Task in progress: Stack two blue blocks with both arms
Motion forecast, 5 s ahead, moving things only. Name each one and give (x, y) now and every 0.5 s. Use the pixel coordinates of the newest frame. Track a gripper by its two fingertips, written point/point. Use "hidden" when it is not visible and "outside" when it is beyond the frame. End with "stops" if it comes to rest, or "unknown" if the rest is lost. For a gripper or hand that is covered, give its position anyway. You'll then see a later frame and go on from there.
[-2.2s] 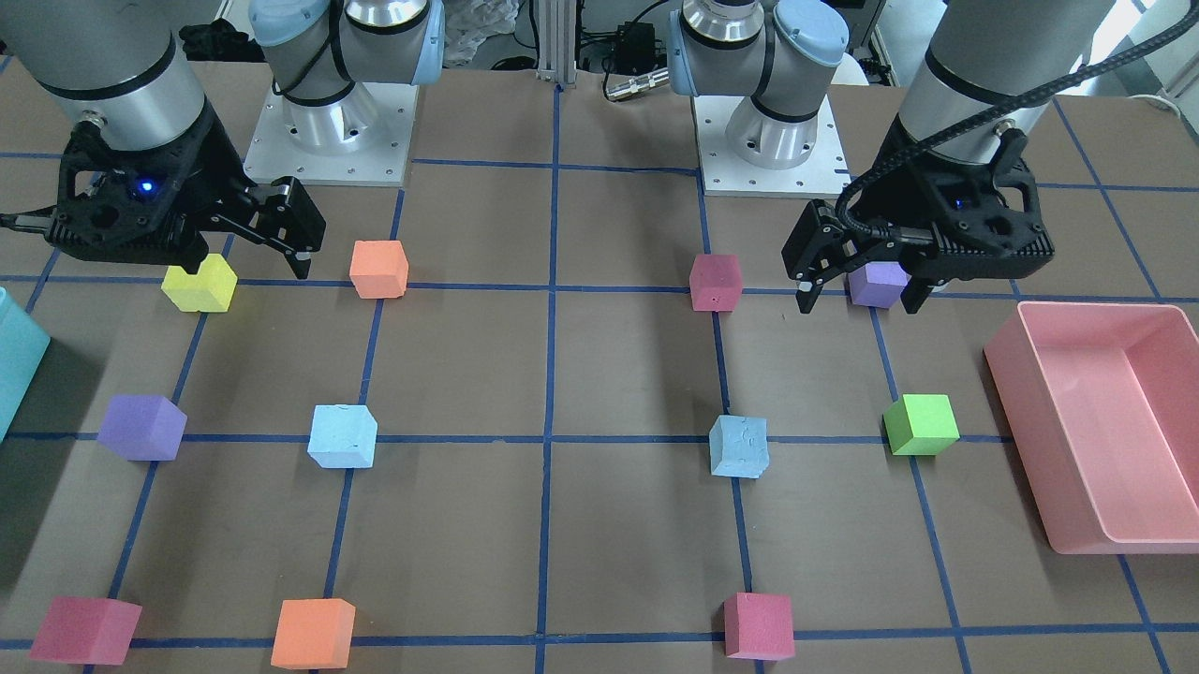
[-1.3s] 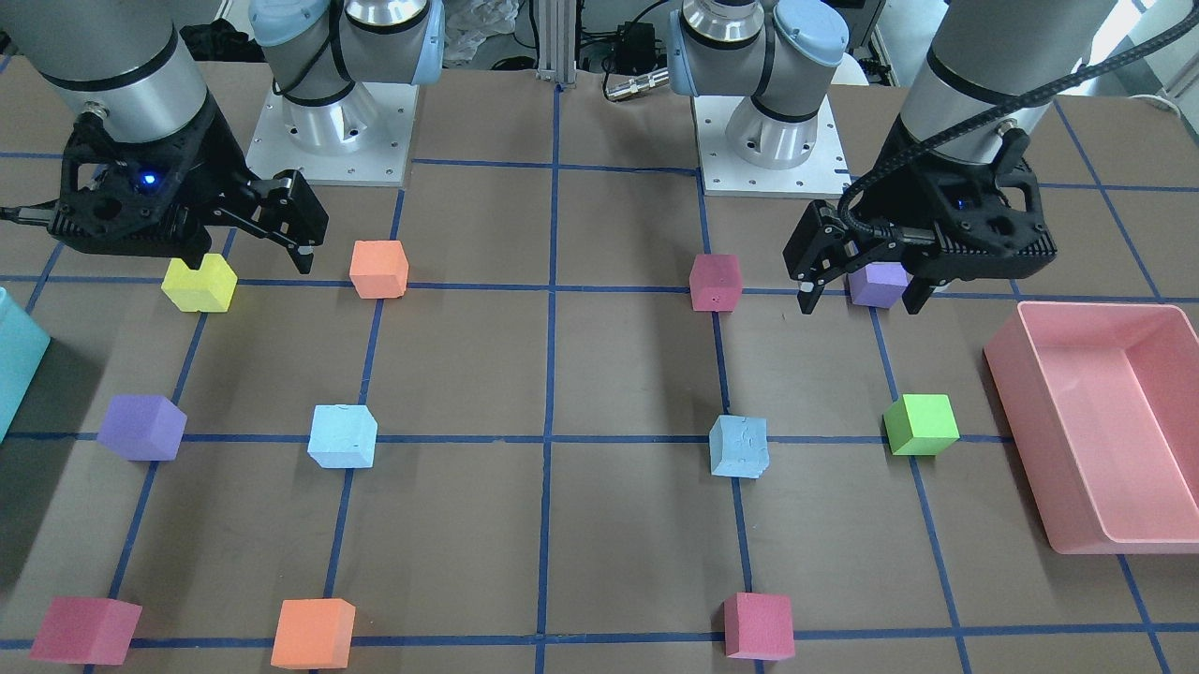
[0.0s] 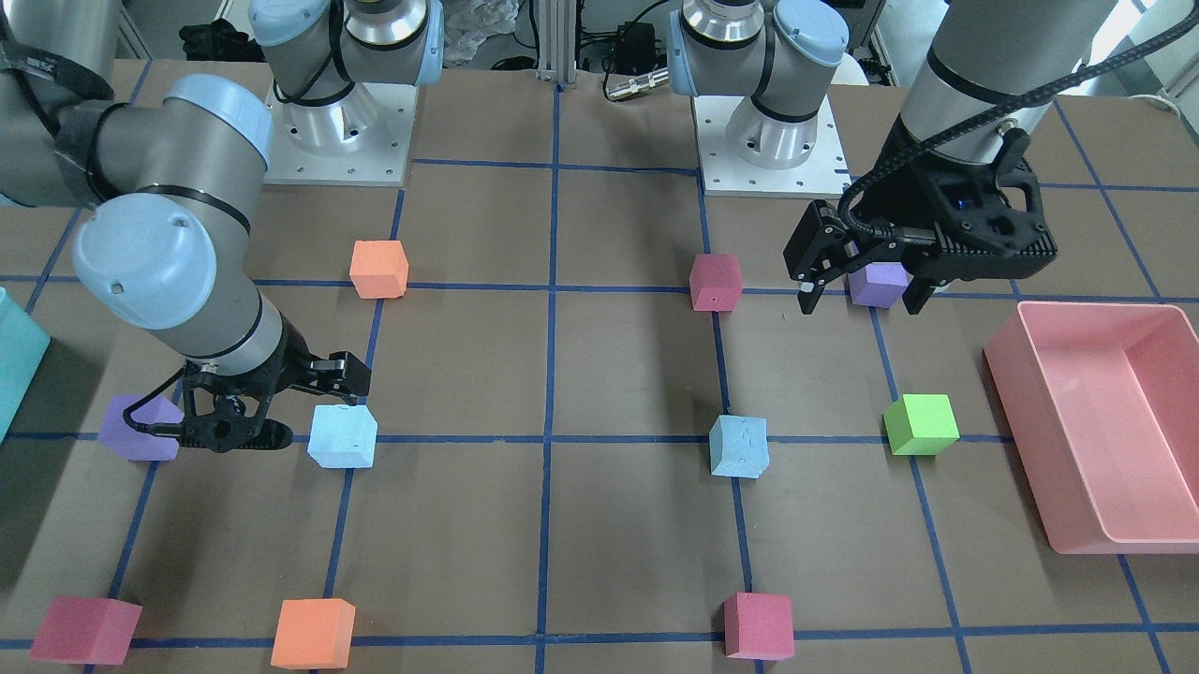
light blue block: (343, 436) (343, 437) (343, 441) (343, 450) (343, 458) (380, 490) (450, 543) (521, 595) (528, 595) (536, 595) (540, 593)
robot's left gripper: (902, 309)/(806, 309) (903, 309)/(807, 309) (902, 309)/(806, 310) (902, 309)/(806, 309) (914, 316)/(819, 316) (875, 364)/(792, 364) (830, 408)/(757, 407) (803, 435)/(733, 432) (788, 444)/(721, 441) (772, 445)/(709, 441) (759, 461)/(722, 459)
robot's right gripper: (351, 397)/(271, 394) (365, 412)/(290, 415) (373, 424)/(300, 428) (374, 426)/(306, 430) (359, 432)/(315, 434) (394, 478)/(345, 478) (495, 559)/(449, 556) (542, 578)/(498, 573) (561, 578)/(518, 574) stops

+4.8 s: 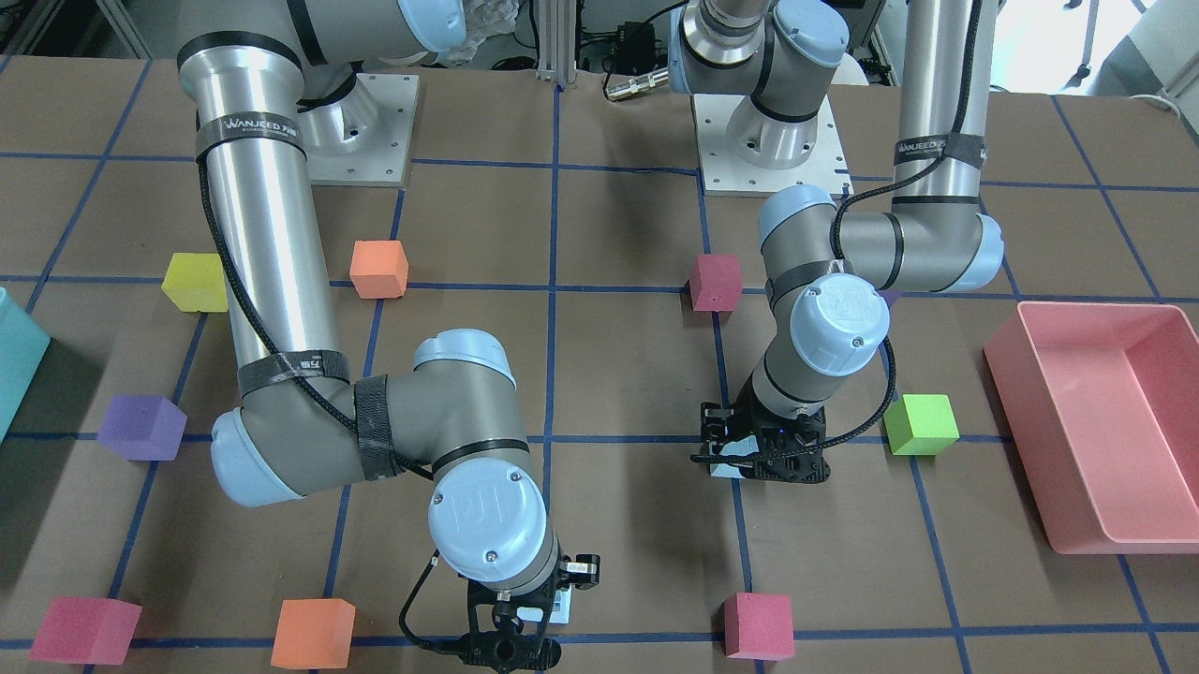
light blue block: (736, 449) (732, 472) (699, 501) (647, 535) (567, 573) (545, 582) stops
robot's left gripper: (767, 449)/(712, 446) (753, 472)/(718, 471) (742, 485)/(705, 485) (677, 520)/(636, 522) (599, 563)/(557, 566) (561, 566)/(520, 569) (558, 569)/(517, 572) (559, 571)/(518, 574) (561, 575)/(519, 578) stops
robot's right gripper: (562, 580)/(520, 577) (579, 581)/(502, 578) (530, 544)/(444, 541) (379, 473)/(285, 465) (341, 311)/(250, 299) (342, 278)/(251, 270) (322, 273)/(228, 267) (311, 264)/(216, 257) stops

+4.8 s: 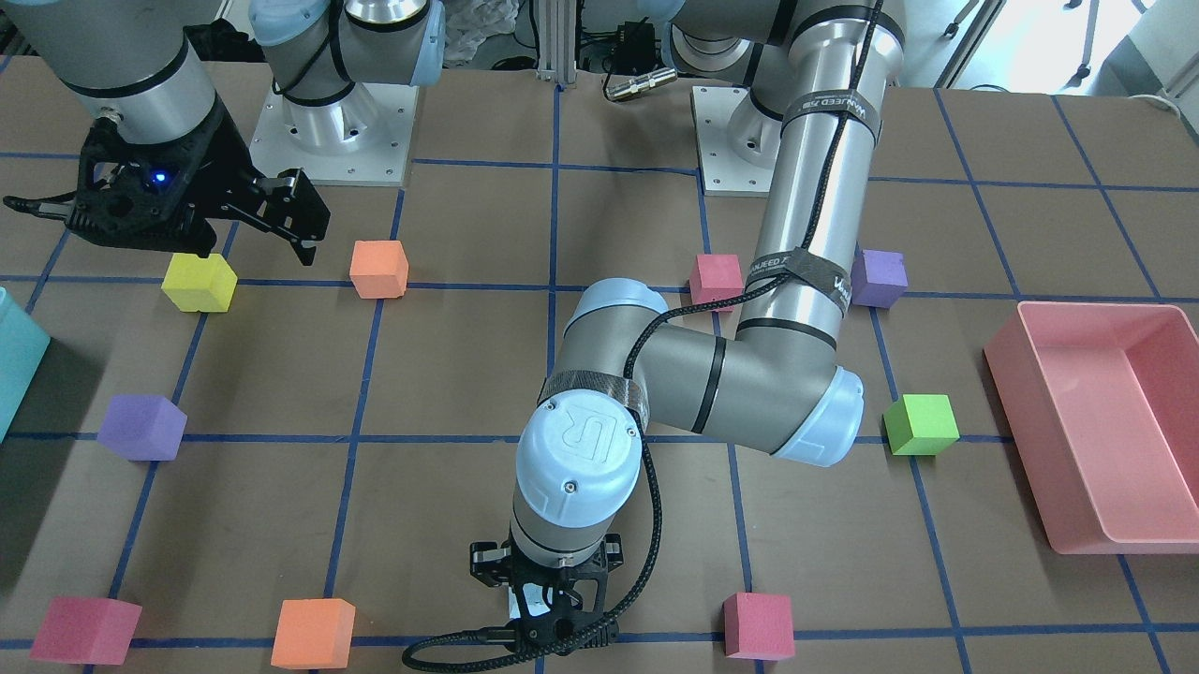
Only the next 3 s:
robot's left gripper: (561, 581)/(519, 584) (581, 576)/(501, 583) (632, 531)/(543, 534) (769, 372)/(673, 365) (841, 243)/(746, 238) (846, 255)/(755, 250) (874, 254)/(780, 250)

